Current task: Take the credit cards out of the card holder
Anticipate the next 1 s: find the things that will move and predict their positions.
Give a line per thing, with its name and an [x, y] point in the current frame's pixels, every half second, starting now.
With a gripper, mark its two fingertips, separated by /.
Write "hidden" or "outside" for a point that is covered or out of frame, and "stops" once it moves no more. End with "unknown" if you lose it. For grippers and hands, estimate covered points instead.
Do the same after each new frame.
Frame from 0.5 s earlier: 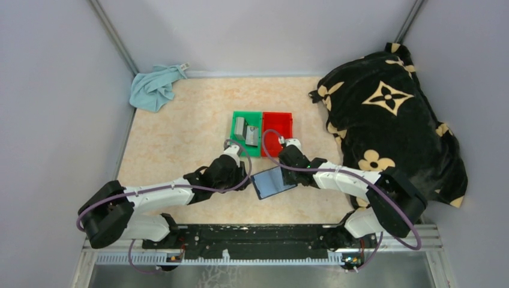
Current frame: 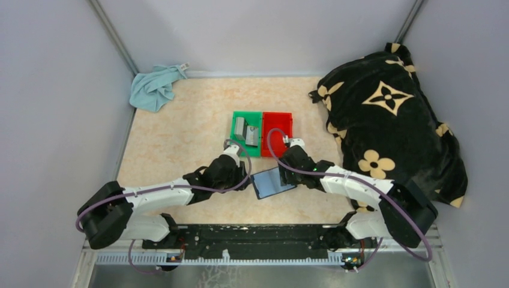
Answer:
robot's left gripper: [247, 179]/[251, 180] [241, 175]/[252, 176] [232, 174]/[245, 175]

